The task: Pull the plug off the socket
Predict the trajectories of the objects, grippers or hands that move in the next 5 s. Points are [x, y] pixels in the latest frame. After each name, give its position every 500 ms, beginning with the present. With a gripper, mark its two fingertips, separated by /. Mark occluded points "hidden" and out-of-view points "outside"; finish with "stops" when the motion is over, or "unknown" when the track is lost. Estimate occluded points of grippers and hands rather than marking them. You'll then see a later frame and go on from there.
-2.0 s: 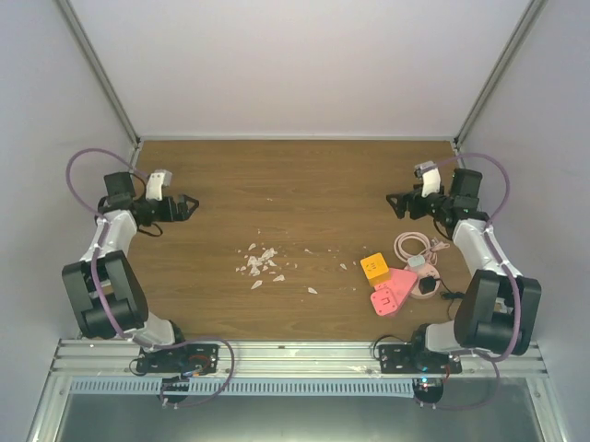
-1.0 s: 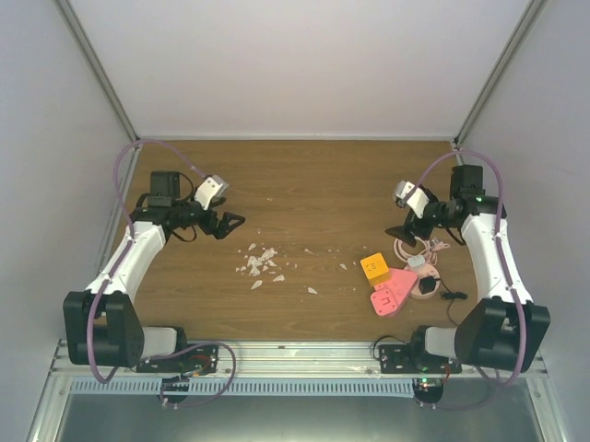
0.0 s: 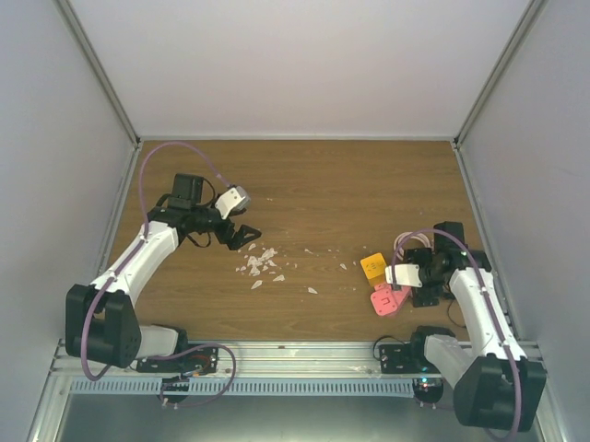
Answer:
black power adapter: hidden hidden hidden [416, 277] [416, 277] [416, 277] [416, 277] [384, 268] [354, 260] [336, 258] [324, 256]
white charger plug: hidden hidden hidden hidden hidden hidden [412, 254] [382, 246] [353, 238] [335, 237] [324, 236]
round pale pink socket: hidden hidden [416, 274] [415, 274] [414, 274] [413, 274] [413, 274] [383, 266] [354, 258] [337, 255] [325, 254]
pink triangular power strip: [392, 290] [389, 287] [383, 278] [381, 274] [381, 274] [381, 274] [381, 274] [351, 264] [322, 255] [305, 255] [293, 255]
yellow cube adapter: [374, 269] [374, 265] [372, 253] [371, 248] [371, 248] [371, 248] [371, 248] [342, 238] [313, 229] [295, 230] [283, 230]
robot's left gripper: [245, 211]/[260, 234] [245, 211]/[261, 235] [246, 212]/[261, 235] [247, 212]/[262, 235] [248, 211]/[262, 235] [248, 213]/[263, 237] [247, 212]/[262, 236] [244, 210]/[261, 233] [244, 210]/[261, 233] [245, 212]/[261, 236] [254, 219]/[264, 247]
robot's right gripper: [411, 299]/[405, 263] [407, 297]/[399, 263] [401, 288]/[395, 257] [393, 272]/[390, 235] [424, 273]/[434, 243] [430, 298]/[440, 272] [424, 290]/[434, 268] [398, 279]/[406, 257] [363, 273]/[367, 251] [340, 269]/[342, 245] [342, 270]/[344, 242]

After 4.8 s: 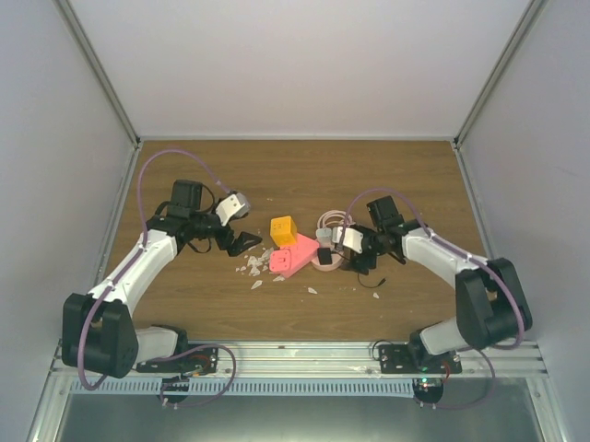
robot's left gripper: [247, 214]/[260, 240] [287, 231]/[290, 259] [306, 245]/[304, 269] [319, 252]/[316, 275] [321, 254]/[319, 275] [323, 251]/[321, 272] [327, 250]/[325, 271] [331, 249]/[329, 272] [332, 247]/[331, 264] [333, 253]/[333, 261] [333, 252]/[332, 261]
robot's right gripper: [342, 268]/[344, 241] [337, 267]/[338, 241] [331, 274]/[331, 253] [333, 276]/[333, 254] [343, 269]/[343, 248] [343, 244]/[344, 240] [338, 246]/[338, 246] [337, 254]/[337, 254] stops

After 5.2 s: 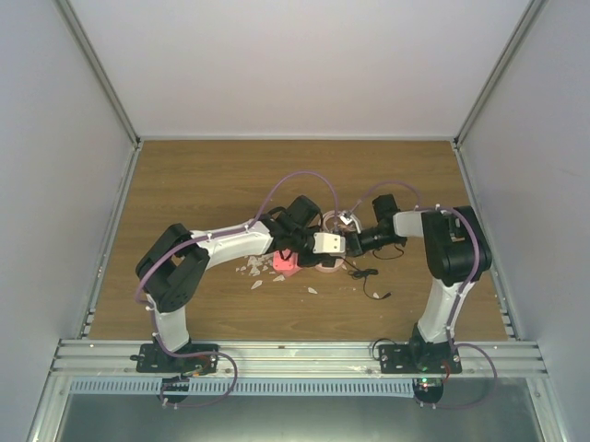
black power adapter: [328, 261] [313, 255] [311, 256] stops
round pale pink socket: [328, 255] [313, 251] [312, 252] [311, 252] stops
pink triangular power strip: [296, 255] [280, 250] [279, 251] stops
robot's left gripper: [331, 251]/[331, 260] [315, 246]/[315, 255] [313, 247]/[313, 256] stops
robot's right gripper: [329, 252]/[329, 252] [315, 247]/[315, 247] [317, 252]/[317, 252] stops

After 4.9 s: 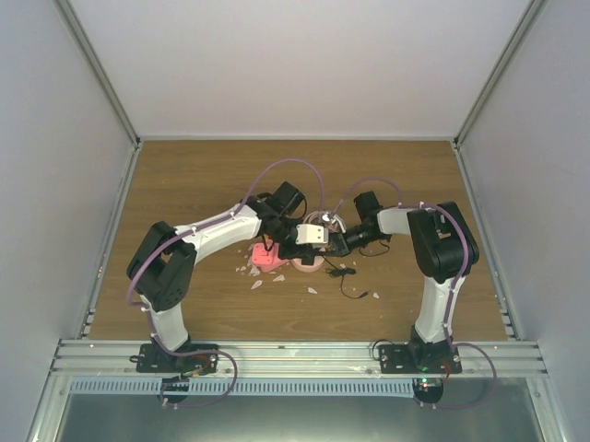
black power adapter: [308, 258] [313, 258] [314, 264] [286, 218] [233, 168] [201, 157] [193, 170] [186, 177] stops
robot's left gripper: [312, 250]/[311, 258] [318, 250]/[317, 259] [317, 255]/[315, 264] [284, 208]/[286, 217] [218, 154]/[222, 158] [192, 152]/[196, 152] [186, 165]/[190, 165] [174, 174]/[185, 171] [176, 154]/[191, 158] [268, 190]/[274, 211] [297, 210]/[298, 233]
robot's right gripper: [316, 254]/[316, 254] [316, 255]/[316, 255] [316, 254]/[316, 254] [321, 252]/[321, 251] [321, 244]/[321, 243] [321, 239]/[322, 237] [322, 240]/[323, 239] [323, 242]/[324, 240] [326, 244]/[327, 242] [327, 251]/[328, 248] [326, 253]/[328, 250]

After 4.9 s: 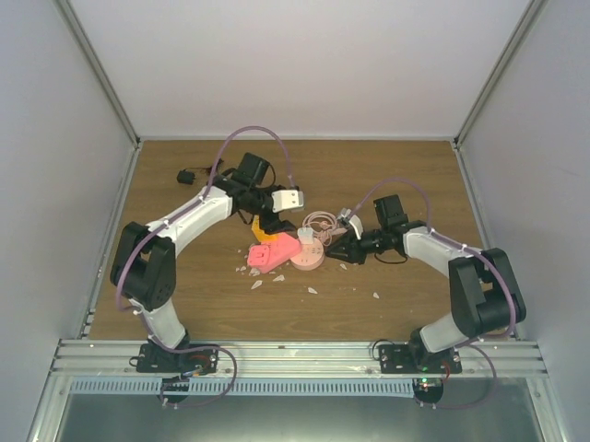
robot's left gripper: [294, 207]/[296, 230] [304, 225]/[304, 243] [306, 229]/[306, 238] stops
robot's right gripper: [326, 253]/[328, 250] [323, 251]/[324, 248] [320, 255]/[321, 254] [316, 249]/[317, 248] [314, 247]/[315, 247] stops

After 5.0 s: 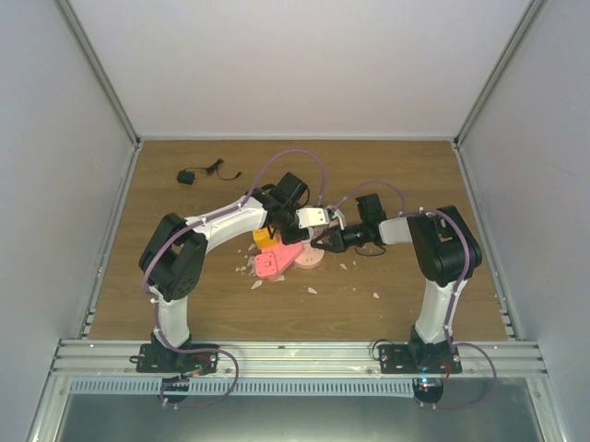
white charger plug: [308, 234] [316, 218] [307, 203] [255, 177] [216, 186] [201, 195] [201, 200] stops
pink triangular power strip: [277, 257] [276, 256] [276, 256] [275, 256] [274, 257] [273, 257] [273, 257] [273, 257] [273, 257] [270, 252] [271, 246]
yellow cube adapter: [265, 236] [264, 232] [264, 232] [263, 232] [260, 233] [259, 234] [259, 234] [259, 234] [259, 234] [263, 226] [269, 220]
robot's left gripper: [307, 229]/[308, 238] [318, 215]/[320, 224] [304, 197]/[307, 206] [226, 159]/[232, 163] [197, 180]/[202, 181] [195, 192]/[201, 191] [189, 199]/[202, 197] [200, 206]/[213, 206] [209, 215]/[222, 214] [217, 223]/[229, 221] [235, 235]/[246, 233]
robot's right gripper: [312, 246]/[313, 245] [312, 246]/[313, 245] [315, 246]/[316, 245] [317, 244]/[319, 243] [316, 242]/[319, 238] [311, 231]/[318, 221] [298, 233]/[303, 210] [287, 259]/[283, 231] [285, 269]/[280, 242] [280, 261]/[279, 239] [278, 254]/[280, 234]

